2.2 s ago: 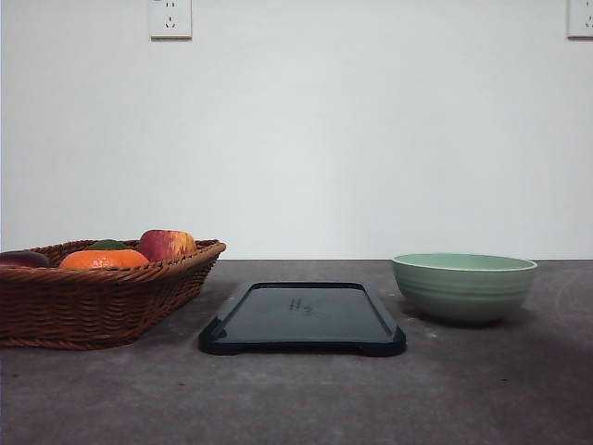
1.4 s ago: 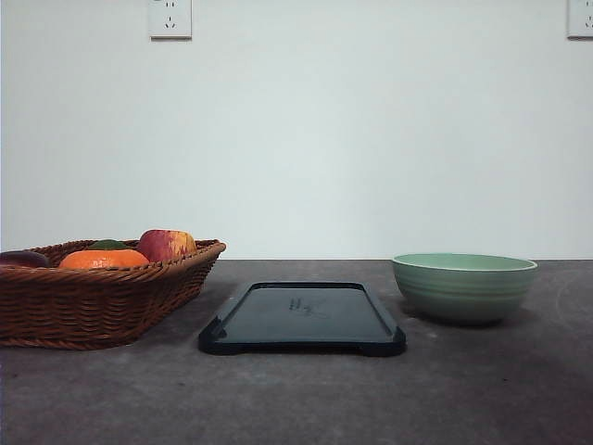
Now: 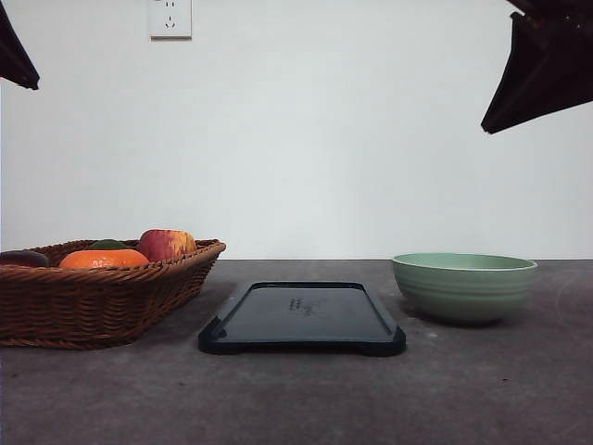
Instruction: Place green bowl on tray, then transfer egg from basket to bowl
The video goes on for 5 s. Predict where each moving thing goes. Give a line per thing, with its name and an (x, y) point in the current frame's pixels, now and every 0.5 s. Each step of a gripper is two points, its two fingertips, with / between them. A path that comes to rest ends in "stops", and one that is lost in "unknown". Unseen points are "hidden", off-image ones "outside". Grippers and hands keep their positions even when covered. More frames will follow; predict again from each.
green bowl: (464, 288) (464, 288) (464, 288) (464, 288) (464, 288) (464, 288) (467, 287) (457, 232) (393, 229) (312, 252) (303, 270)
robot's left gripper: (40, 83)/(40, 83) (30, 96)/(56, 78) stops
robot's right gripper: (479, 132)/(479, 132) (481, 148)/(502, 159) (509, 171)/(541, 184) (525, 205)/(560, 216) (502, 236)/(532, 243) (505, 268)/(529, 272) (522, 275)/(522, 275) (515, 208)/(515, 208) (420, 174)/(421, 174) (354, 235)/(355, 235) (350, 249)/(350, 249)

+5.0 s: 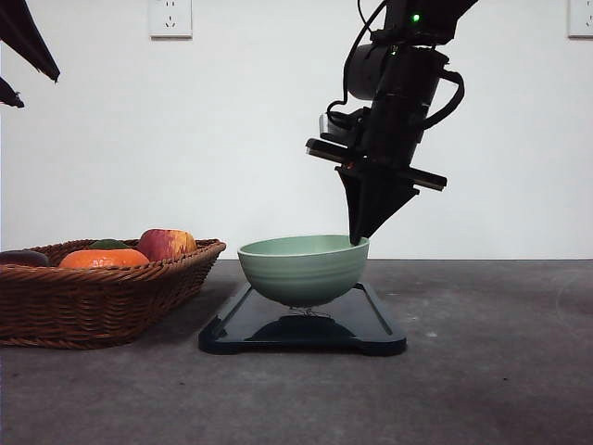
robot's left gripper: (30, 96)/(55, 79) (29, 97)/(54, 80) (25, 101)/(51, 84) (25, 101)/(51, 84) (27, 100)/(53, 82) (24, 120)/(52, 103) (70, 168)/(103, 158) (92, 211)/(129, 207) (96, 257)/(132, 256) (95, 289)/(131, 289) (104, 290)/(125, 290)
robot's right gripper: (350, 248)/(350, 249) (344, 253)/(353, 254) (341, 241)/(354, 244) (362, 183)/(375, 186) (458, 202)/(472, 205) (532, 199)/(547, 202) (534, 202)/(549, 205) stops

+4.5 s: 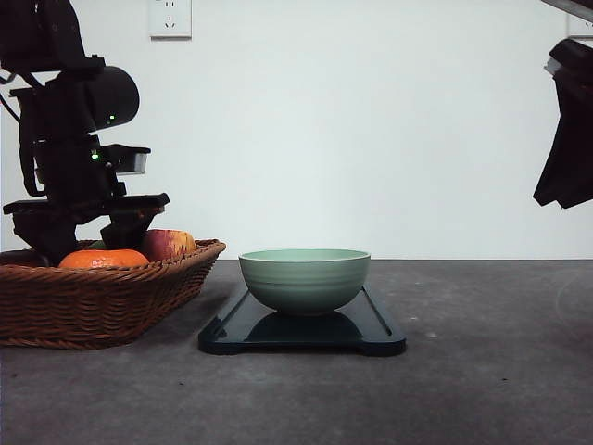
brown egg: hidden hidden hidden (139, 164) (228, 133) (282, 176) (303, 235) (309, 256) (309, 256) hidden hidden
robot's left gripper: (95, 289)/(131, 289) (104, 290)/(125, 290) (92, 276)/(114, 276) (130, 163)/(151, 159) (246, 131)/(265, 123) (299, 172)/(318, 166) (306, 251)/(326, 248) (320, 262)/(341, 260) (315, 275)/(336, 273) (311, 291)/(336, 290) (310, 268)/(342, 264)
robot's right gripper: (534, 202)/(549, 205) (538, 203)/(553, 206) (538, 203)/(553, 206) (537, 201)/(552, 204) (535, 200)/(551, 203) (537, 202)/(552, 205) (542, 208)/(558, 211) (543, 210)/(559, 212) (545, 212)/(561, 215) (554, 221)/(570, 224) (555, 222)/(571, 225)

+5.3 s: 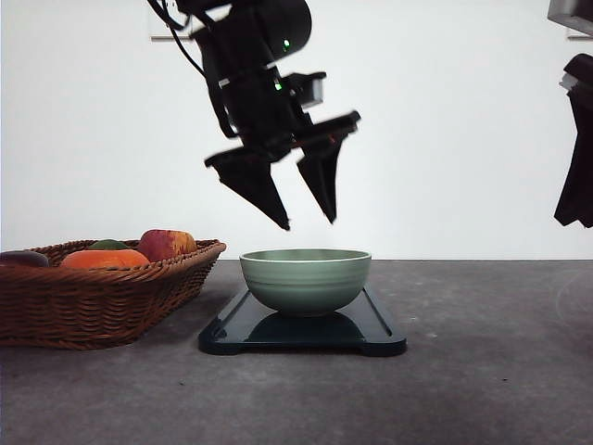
robot's left gripper: (303, 229)/(336, 223) (212, 148)/(244, 137) (34, 143)/(73, 128) (6, 171)/(9, 170) (2, 175)/(2, 175) outside outside outside stops
robot's right gripper: (555, 222)/(571, 225) (559, 225)/(575, 228) (523, 196)/(538, 200) (509, 180)/(510, 180) (502, 178)/(503, 179) (502, 178)/(503, 179) (502, 178)/(503, 179) (502, 178)/(503, 178) (502, 178)/(503, 178) outside outside

